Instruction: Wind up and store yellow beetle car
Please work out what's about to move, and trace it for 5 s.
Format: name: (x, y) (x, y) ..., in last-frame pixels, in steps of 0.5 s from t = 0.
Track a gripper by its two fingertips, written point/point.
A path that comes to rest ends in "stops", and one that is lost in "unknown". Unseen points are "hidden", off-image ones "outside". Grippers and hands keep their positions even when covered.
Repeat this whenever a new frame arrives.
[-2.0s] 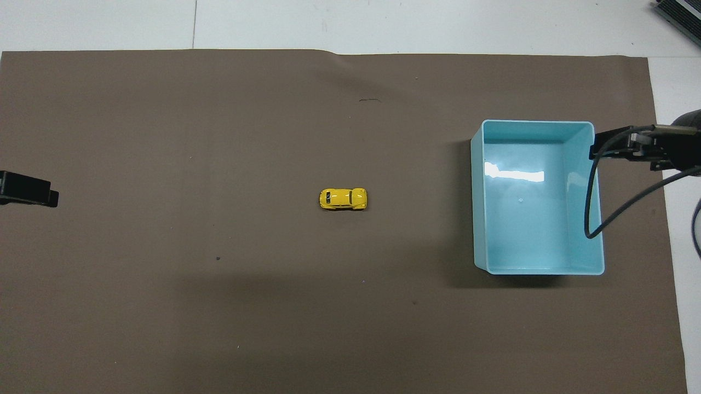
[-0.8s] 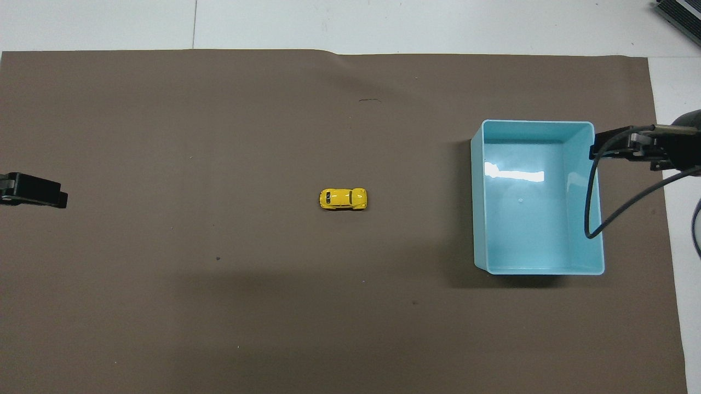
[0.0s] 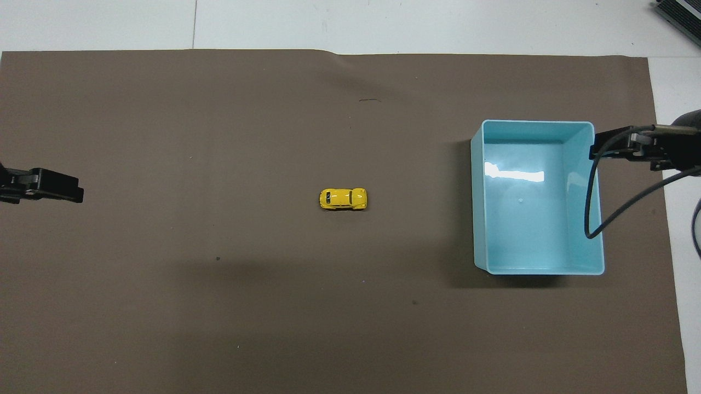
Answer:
left gripper: (83, 192)/(82, 199) (125, 169)/(126, 178) (185, 148)/(182, 163) (231, 142)/(212, 187) (258, 145)/(256, 192) (296, 161)/(296, 204) (341, 173)/(341, 214) (344, 177)/(344, 215) (345, 181)/(345, 216) (344, 185)/(344, 214) (344, 188)/(344, 207)

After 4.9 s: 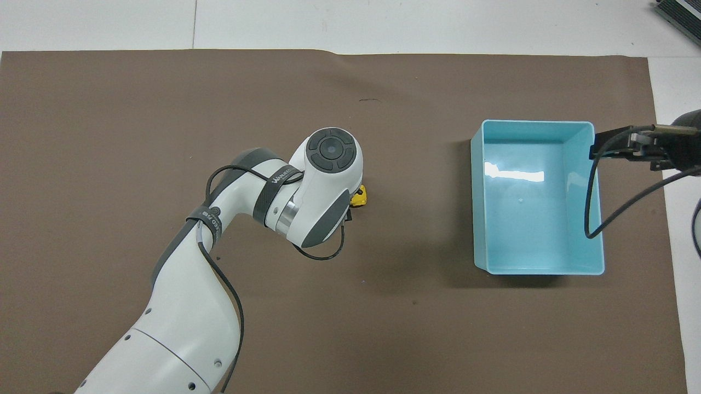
yellow beetle toy car: (344, 197) (343, 197) (317, 197) (300, 197) (285, 196) (268, 197) (294, 196) (393, 191) (443, 184) (450, 186) (450, 186)
left gripper: (344, 188)/(344, 207) (343, 188)/(343, 207) (317, 187)/(317, 207) (299, 187)/(299, 207) (283, 186)/(283, 206) (264, 186)/(264, 207) (247, 169)/(247, 208) (240, 167)/(240, 207) (238, 163)/(237, 204) (229, 146)/(225, 193) (204, 131)/(189, 181)

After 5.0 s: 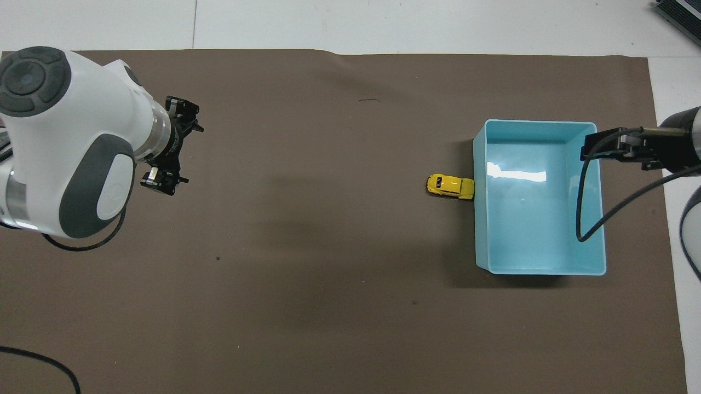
left gripper: (203, 130)/(187, 181) (181, 136)/(151, 183) (133, 148)/(128, 165) (109, 163)/(108, 170) (91, 186)/(88, 194) (76, 190)/(74, 199) (68, 191)/(67, 199) (69, 192)/(68, 199) (71, 199)/(69, 207) stops
right gripper: (580, 150)/(580, 158) (563, 156)/(564, 165) (543, 136)/(519, 175) (514, 127)/(495, 177) (483, 123)/(477, 174) (467, 131)/(467, 178) (452, 143)/(454, 187) (445, 161)/(448, 201) (448, 169)/(449, 203) (449, 177)/(450, 197) (445, 178)/(446, 198)

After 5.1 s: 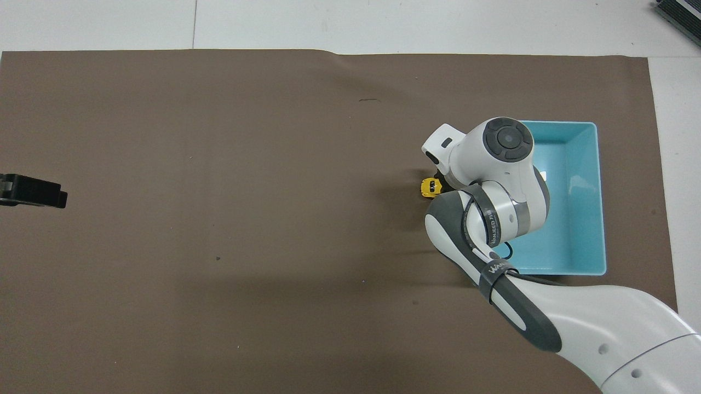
yellow beetle toy car: (445, 188) (441, 175) (442, 167) (469, 161) (518, 164) (529, 180) (531, 198) (527, 203) (522, 204) stops
right gripper: (445, 178)/(445, 198) (441, 164)/(442, 186) (442, 156)/(442, 178) (469, 151)/(470, 172) (518, 153)/(520, 175) (529, 169)/(530, 190) (531, 187)/(532, 208) (528, 192)/(528, 213) (523, 194)/(523, 213) (517, 183)/(518, 221) (520, 175)/(523, 217)

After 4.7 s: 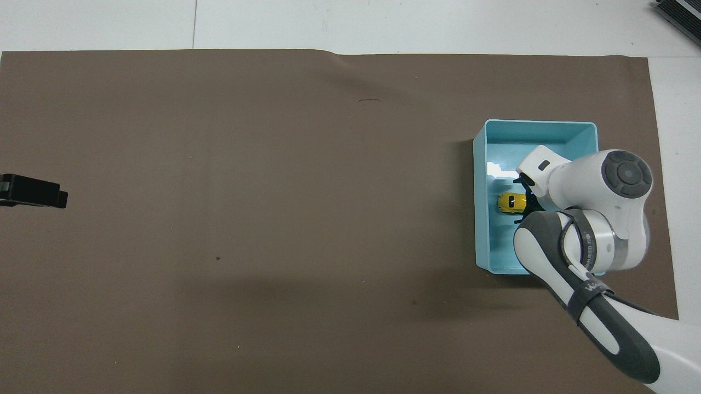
right gripper: (517, 181)/(518, 222) (522, 172)/(526, 214) (550, 154)/(544, 200) (578, 137)/(561, 186) (592, 152)/(556, 191) (558, 183)/(553, 189) (542, 163)/(542, 171) (560, 167)/(560, 175) (576, 165)/(577, 174) (592, 165)/(593, 173) (590, 166)/(592, 175)

